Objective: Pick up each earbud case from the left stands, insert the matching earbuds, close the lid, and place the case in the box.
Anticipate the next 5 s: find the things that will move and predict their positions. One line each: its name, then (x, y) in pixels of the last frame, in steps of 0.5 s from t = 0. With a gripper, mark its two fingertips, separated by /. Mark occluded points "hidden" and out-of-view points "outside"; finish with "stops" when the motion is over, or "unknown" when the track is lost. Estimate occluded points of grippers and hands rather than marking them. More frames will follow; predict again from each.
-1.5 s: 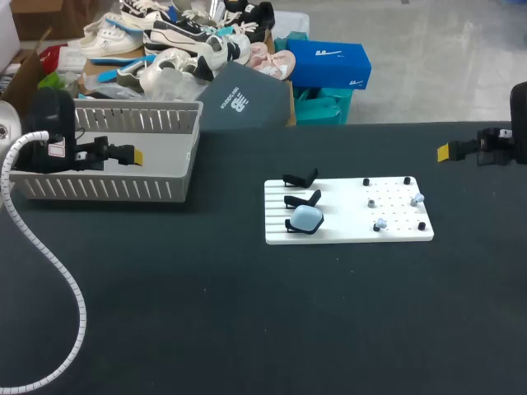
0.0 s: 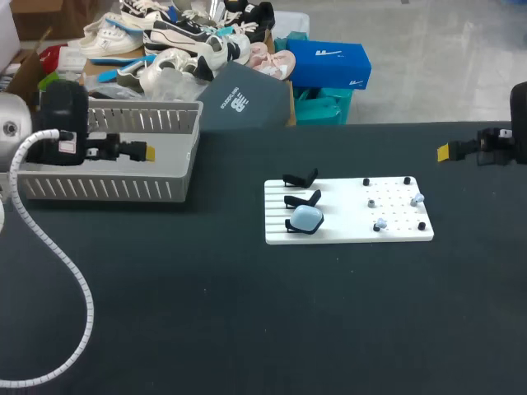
robot's left gripper: (114, 157)/(152, 156) (164, 157)/(193, 178) (213, 178)/(222, 218) (241, 185)/(243, 227) (266, 197)/(268, 239) (281, 200)/(284, 239) (291, 205)/(295, 239) (298, 211)/(301, 238) (299, 213)/(302, 230) stops

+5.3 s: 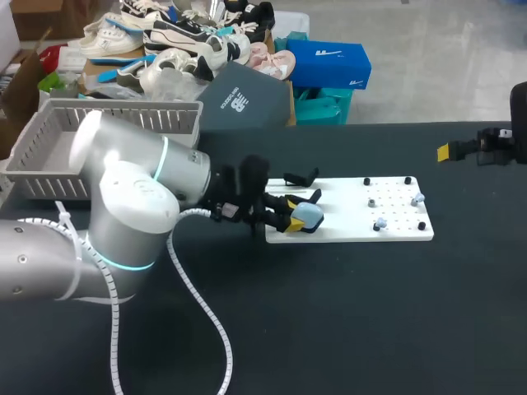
light blue earbud case: (307, 216) (301, 199) (301, 184) (308, 176) (318, 174) (323, 178) (323, 184) (324, 189) (325, 174) (329, 177) (326, 181)
robot's left gripper: (300, 216)/(302, 226) (295, 203)/(297, 212) (294, 187)/(297, 196) (298, 176)/(303, 184) (312, 178)/(317, 187) (319, 182)/(325, 191) (319, 184)/(325, 193) (318, 192)/(322, 201) (318, 178)/(323, 186) (321, 181)/(327, 189) (319, 188)/(324, 197)
robot's right gripper: (442, 157)/(478, 160) (442, 157)/(478, 160) (434, 162)/(469, 163) (378, 182)/(410, 175) (345, 184)/(375, 174) (338, 183)/(367, 173) (340, 180)/(369, 170) (343, 175)/(372, 164) (344, 182)/(373, 170) (341, 181)/(370, 169) (341, 177)/(370, 164)

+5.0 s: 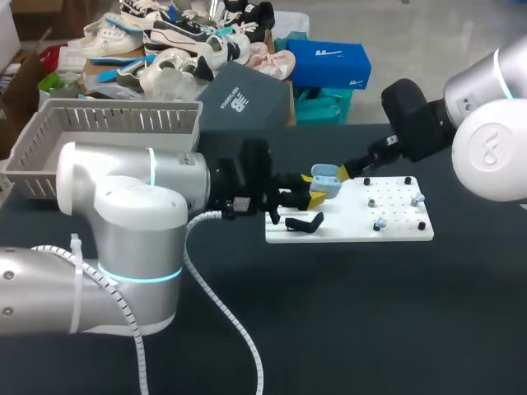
light blue earbud case: (326, 181) (330, 183) (334, 183) (340, 176) stops
robot's left gripper: (319, 188)/(324, 197) (322, 184)/(325, 195) (329, 188)/(331, 201) (336, 180)/(338, 193) stops
robot's right gripper: (341, 177)/(370, 164) (358, 177)/(393, 170) (391, 191)/(430, 184) (399, 196)/(440, 190) (414, 205)/(457, 195) (424, 219)/(460, 196) (421, 215)/(450, 191) (407, 208)/(438, 186) (413, 205)/(431, 193) (415, 206)/(430, 196) (416, 207)/(431, 198)

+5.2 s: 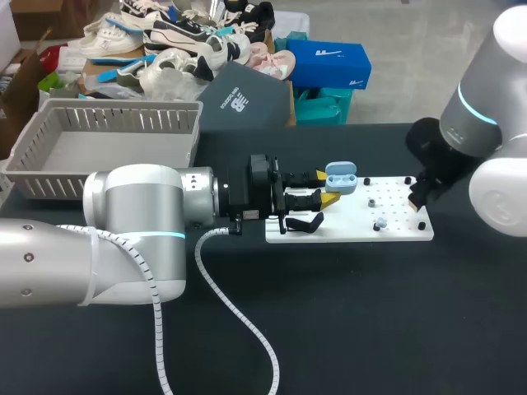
light blue earbud: hidden hidden hidden hidden hidden hidden (425, 208) (406, 205) (376, 190) (356, 178) (349, 173)
robot's right gripper: (416, 207)/(431, 198) (417, 204)/(428, 197) (420, 203)/(425, 200) (420, 198)/(425, 195) (425, 199)/(431, 196) (426, 201)/(432, 199) (436, 213)/(444, 214) (406, 216)/(415, 219) (377, 192)/(386, 197) (356, 178)/(364, 182) (351, 171)/(359, 175)

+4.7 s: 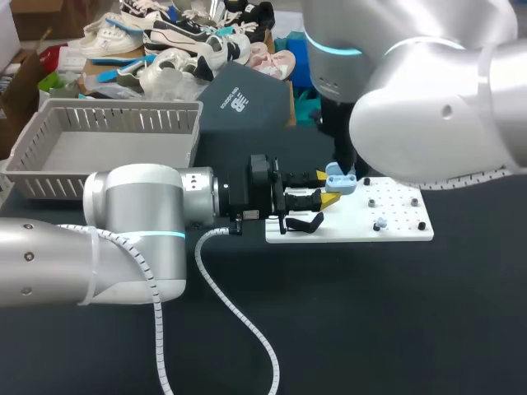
robot's right gripper: (353, 174)/(361, 178) (350, 171)/(357, 175) (347, 172)/(354, 176) (346, 176)/(353, 180) (346, 175)/(353, 180) (346, 177)/(353, 181) (347, 178)/(354, 182) (347, 178)/(354, 183) (342, 177)/(360, 187) (341, 197)/(364, 207) (372, 239)/(397, 245)

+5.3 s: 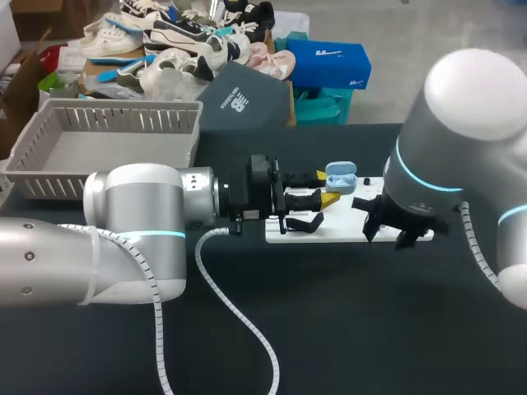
light blue earbud: (380, 224) (380, 224) (380, 224) (380, 224) (380, 224) (380, 224) (381, 225) (381, 225) (385, 225) (385, 241) hidden
robot's right gripper: (375, 238)/(397, 245) (376, 233)/(397, 239) (376, 230)/(396, 236) (375, 229)/(394, 235) (374, 226)/(391, 232) (376, 227)/(388, 231) (377, 227)/(386, 230) (378, 227)/(386, 230) (382, 228)/(389, 231) (380, 245)/(389, 246) (358, 203)/(366, 200)

